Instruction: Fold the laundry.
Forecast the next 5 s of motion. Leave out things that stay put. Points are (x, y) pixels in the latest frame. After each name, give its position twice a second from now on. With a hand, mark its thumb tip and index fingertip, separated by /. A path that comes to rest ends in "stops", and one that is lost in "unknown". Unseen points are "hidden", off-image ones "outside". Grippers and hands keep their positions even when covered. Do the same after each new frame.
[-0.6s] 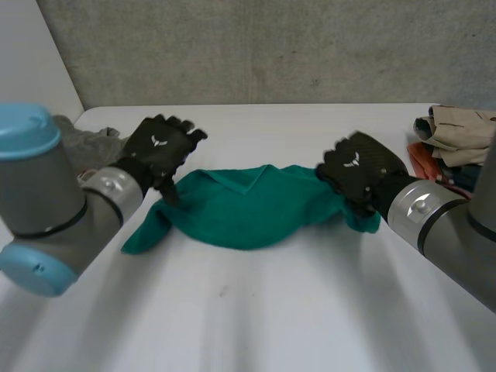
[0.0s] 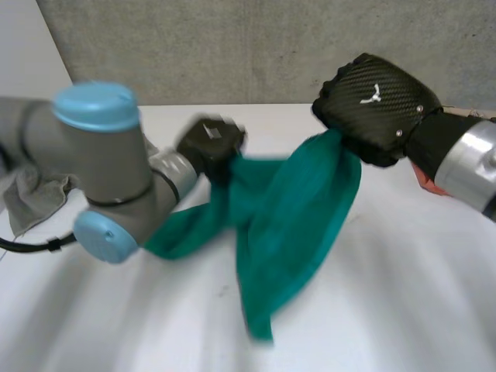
green towel: (267, 217) (257, 226) (247, 234) (243, 235) (238, 231) (231, 225) (225, 218) (228, 199) (244, 139) (260, 174) (263, 76)
left robot hand: (224, 181)/(240, 151) (195, 222)/(213, 165) (170, 254)/(190, 181) (165, 249)/(183, 208) (156, 240)/(172, 209) (144, 229)/(159, 192) (131, 218)/(147, 175) (120, 209)/(132, 175) (85, 85)/(88, 60) (114, 103)/(117, 80) (101, 90)/(107, 74)
right robot hand: (346, 145)/(321, 121) (345, 196)/(314, 148) (345, 241)/(311, 179) (348, 262)/(328, 220) (348, 261)/(334, 230) (348, 246)/(333, 217) (347, 230)/(332, 205) (367, 203)/(351, 177) (429, 109)/(410, 84) (423, 118)/(408, 95) (421, 76)/(411, 54)

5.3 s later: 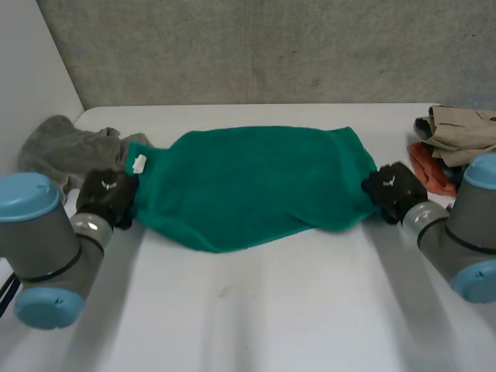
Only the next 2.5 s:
green towel: (250, 184) (240, 195) (240, 195) (244, 193) (254, 181) (271, 207)
left robot hand: (127, 225)/(135, 199) (126, 250)/(144, 207) (123, 289)/(141, 242) (124, 267)/(136, 233) (106, 219)/(114, 197) (83, 212)/(93, 193)
right robot hand: (383, 215)/(366, 190) (387, 224)/(369, 198) (390, 223)/(373, 198) (387, 229)/(369, 204) (404, 216)/(386, 192) (461, 189)/(434, 167)

